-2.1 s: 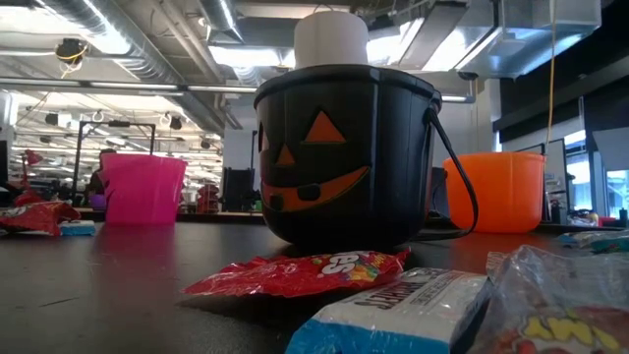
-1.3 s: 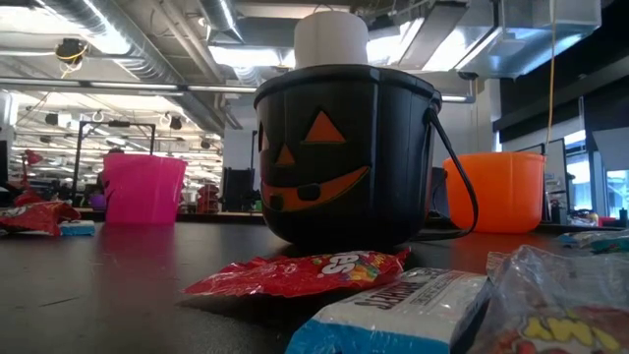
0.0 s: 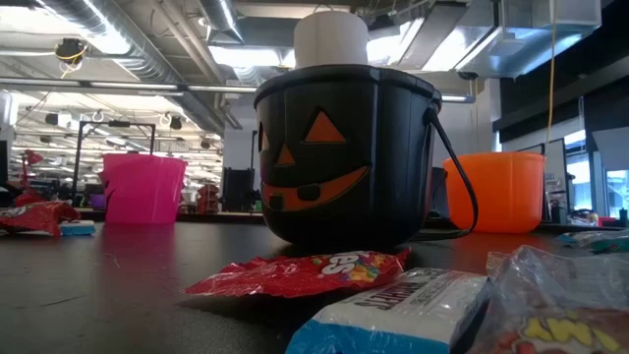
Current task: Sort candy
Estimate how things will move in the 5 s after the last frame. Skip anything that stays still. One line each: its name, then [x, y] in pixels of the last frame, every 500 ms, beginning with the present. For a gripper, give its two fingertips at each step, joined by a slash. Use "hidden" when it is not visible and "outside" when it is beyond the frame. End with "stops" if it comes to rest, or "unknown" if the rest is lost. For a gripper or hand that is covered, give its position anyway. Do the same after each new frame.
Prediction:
red candy packet: hidden hidden [417, 25] [443, 67] [468, 108] [484, 133] hidden hidden hidden hidden hidden
right gripper: outside outside [427, 20]/[431, 26] [453, 62]/[457, 67] [480, 103]/[484, 109] [496, 130]/[501, 135] [498, 136]/[507, 139] [500, 143]/[512, 144] [499, 143]/[512, 144] [495, 130]/[508, 131] [481, 64]/[493, 67]

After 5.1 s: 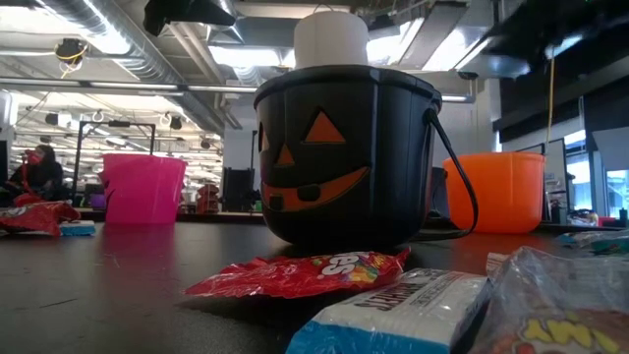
red candy packet: [36, 218] [36, 218] [36, 218] [36, 218] [36, 218] [36, 218] [42, 219] [49, 219] [56, 219] [79, 205] [216, 74]
blue and white candy bar: [74, 228] [74, 228] [74, 228] [74, 228] [74, 228] [74, 228] [80, 228] [87, 228] [93, 228] stops
left gripper: [234, 21]/[231, 23] [235, 20]/[231, 23] [246, 7]/[233, 24] [252, 21]/[238, 38] [206, 59]/[215, 62] [145, 131]/[158, 129] [102, 171]/[115, 168] [64, 201]/[77, 197] [34, 224]/[47, 220] [57, 197]/[69, 194] [199, 75]/[202, 73]
right gripper: [478, 51]/[489, 54] outside outside [429, 4]/[434, 8] outside outside outside outside outside outside outside

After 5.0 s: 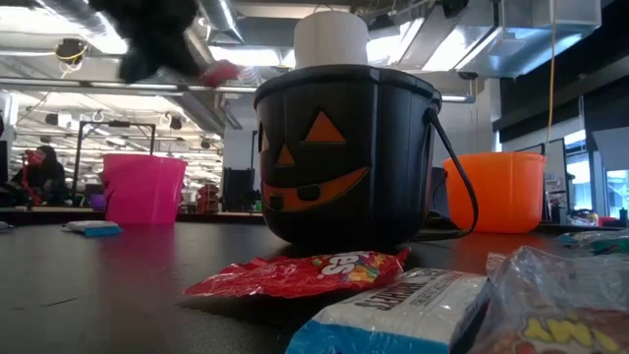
red candy packet: [216, 74] [281, 6] [304, 8] [313, 9] [331, 16] [356, 25] hidden hidden hidden hidden hidden
left gripper: [199, 75]/[202, 73] [269, 16]/[272, 19] [293, 19]/[295, 21] [303, 20]/[304, 24] [291, 20]/[295, 15] [274, 22]/[282, 7] [266, 29]/[267, 27] [257, 37]/[252, 48] [203, 93]/[207, 93] [143, 162]/[153, 157] [104, 208]/[117, 206]
right gripper: outside [344, 0]/[350, 4] [329, 2]/[336, 14] [321, 7]/[327, 15] [342, 14]/[346, 18] [378, 22]/[383, 26] [409, 40]/[419, 42] [441, 58]/[456, 59] [453, 45]/[463, 48] [441, 35]/[447, 41] [433, 39]/[438, 45]

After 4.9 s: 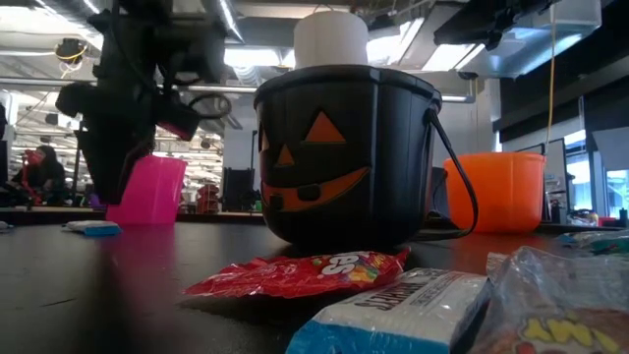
blue and white candy bar: [93, 228] [93, 228] [89, 227] [82, 226] [126, 183] [171, 139] [258, 82] [350, 29] hidden hidden hidden
left gripper: [106, 205]/[118, 204] [94, 220]/[114, 216] [85, 229]/[107, 223] [79, 234]/[98, 225] [131, 186]/[144, 180] [183, 138]/[190, 134] outside outside [197, 75]/[208, 70] [46, 166]/[66, 164] [0, 214]/[0, 205]
right gripper: [433, 37]/[438, 43] [431, 45]/[434, 51] [428, 50]/[431, 56] [425, 53]/[428, 59] [424, 52]/[427, 58] [423, 51]/[426, 57] [423, 50]/[426, 56] [422, 47]/[425, 53] [421, 43]/[424, 47] stops

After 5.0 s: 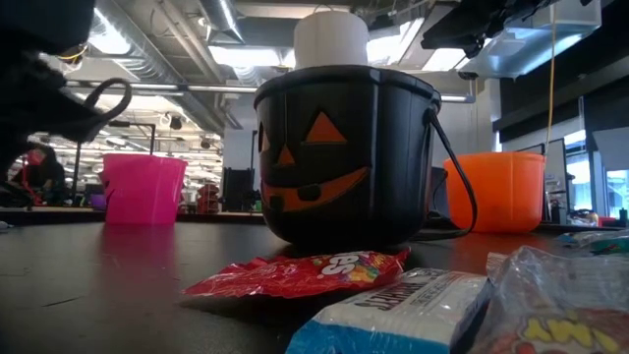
blue and white candy bar: [2, 226] [7, 220] [13, 215] [97, 234] [111, 236] [111, 236] hidden [91, 231] [97, 234] stops
left gripper: [0, 214]/[0, 205] [1, 208]/[6, 201] [2, 202]/[13, 197] [124, 87]/[128, 85] [149, 105]/[160, 104] [127, 214]/[147, 214] [125, 251]/[143, 244] [107, 249]/[120, 243] [142, 155]/[152, 152] [118, 142]/[136, 140] [101, 184]/[131, 185]

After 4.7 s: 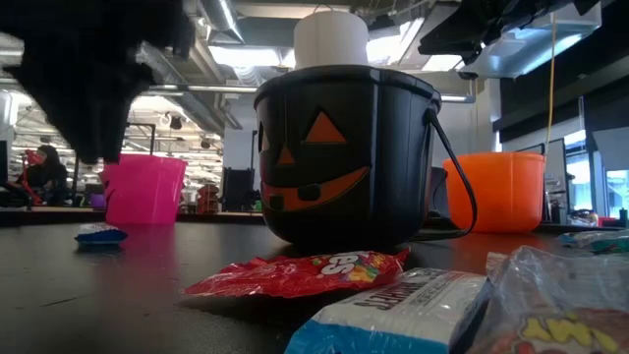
blue and white candy bar: [100, 235] [100, 235] [100, 235] [100, 235] [100, 235] [100, 235] [93, 234] [99, 219] hidden hidden hidden
left gripper: [88, 164]/[112, 163] [109, 198]/[144, 200] [89, 198]/[131, 200] [69, 199]/[118, 200] [69, 210]/[137, 209] [58, 235]/[134, 229] [55, 246]/[106, 238] [76, 229]/[103, 222] [157, 129]/[170, 125] outside [351, 29]/[362, 14]

